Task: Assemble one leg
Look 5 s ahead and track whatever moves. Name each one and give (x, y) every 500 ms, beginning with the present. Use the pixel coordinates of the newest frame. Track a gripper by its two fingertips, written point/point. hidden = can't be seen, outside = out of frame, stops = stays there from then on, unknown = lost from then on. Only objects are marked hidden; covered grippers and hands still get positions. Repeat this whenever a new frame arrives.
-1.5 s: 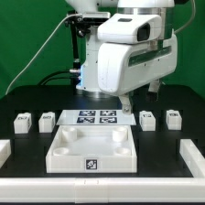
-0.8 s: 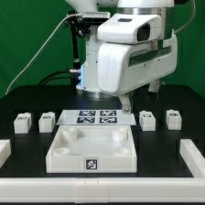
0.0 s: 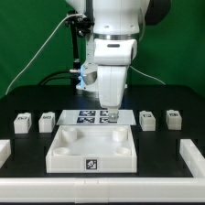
white square tabletop: (93, 149) (93, 149) (93, 149) (93, 149) (93, 149) (93, 150) (103, 153) (133, 161) (143, 161) (145, 161) (145, 161)
robot gripper: (113, 121)/(114, 107) (106, 127)/(108, 112) (100, 133)/(101, 117) (99, 138)/(99, 125) (99, 135)/(99, 130) (99, 134)/(100, 132) (108, 137)/(108, 134) (135, 145)/(135, 142) (144, 145)/(143, 141) (144, 150)/(141, 136) (144, 143)/(141, 126)

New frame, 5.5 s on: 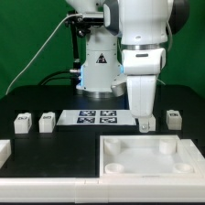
white table leg with tags: (174, 120) (174, 120) (174, 120) (174, 120) (174, 120) (174, 120) (174, 120) (174, 120) (175, 120) (177, 105) (180, 104)
robot gripper: (144, 132)/(143, 116) (144, 131)/(159, 119) (143, 129)/(175, 121) (145, 125)/(181, 120) (148, 121)/(188, 120) (152, 118)/(192, 117) (153, 119)/(194, 119) (155, 120)/(192, 119) (165, 120)/(184, 119) (169, 106)/(184, 105) (173, 108)/(189, 106)

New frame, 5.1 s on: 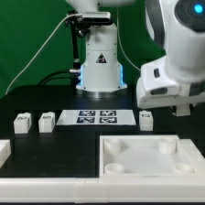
white table leg with tags: (181, 105) (179, 91) (172, 101) (171, 108) (171, 115) (175, 127) (182, 140) (184, 144) (184, 148) stops
robot gripper: (174, 109)/(191, 107) (171, 90)/(189, 86) (164, 97)/(183, 92) (162, 102)/(183, 96) (161, 107)/(183, 100) (165, 117)/(188, 111) (170, 130)/(194, 123) (172, 135)/(196, 128) (171, 138)/(198, 131) (166, 139)/(202, 130) (161, 140)/(203, 128)

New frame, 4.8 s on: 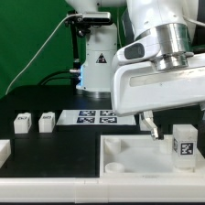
robot gripper: (161, 139)/(203, 128) (161, 140)/(203, 129) (161, 140)/(203, 129) (161, 141)/(203, 130) (162, 142)/(203, 131) (162, 143)/(203, 133) (163, 142)/(200, 135) (164, 141)/(196, 136) (167, 138)/(194, 138) (170, 135)/(192, 140) (173, 131)/(190, 141)

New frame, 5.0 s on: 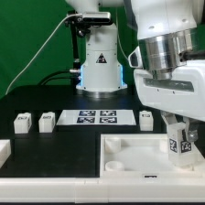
robot gripper: (173, 131)/(190, 141) (171, 136)/(195, 139) (169, 140)/(201, 136) (168, 143)/(203, 135) (171, 142)/(201, 137) (174, 139)/(198, 139) (175, 133)/(196, 143) (173, 132)/(198, 144) (165, 136)/(203, 141) (168, 138)/(201, 139) (171, 139)/(198, 137)

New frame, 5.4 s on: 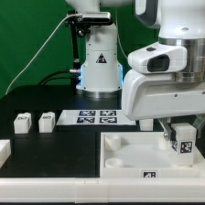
robot gripper: (173, 141)/(196, 136) (170, 138)/(192, 142) (173, 135)/(192, 145) (166, 136)/(202, 148) (163, 139)/(203, 141) (163, 142)/(203, 133) (170, 140)/(195, 135) (171, 137)/(196, 139) (174, 135)/(194, 144) (172, 134)/(197, 148) (169, 133)/(201, 150)

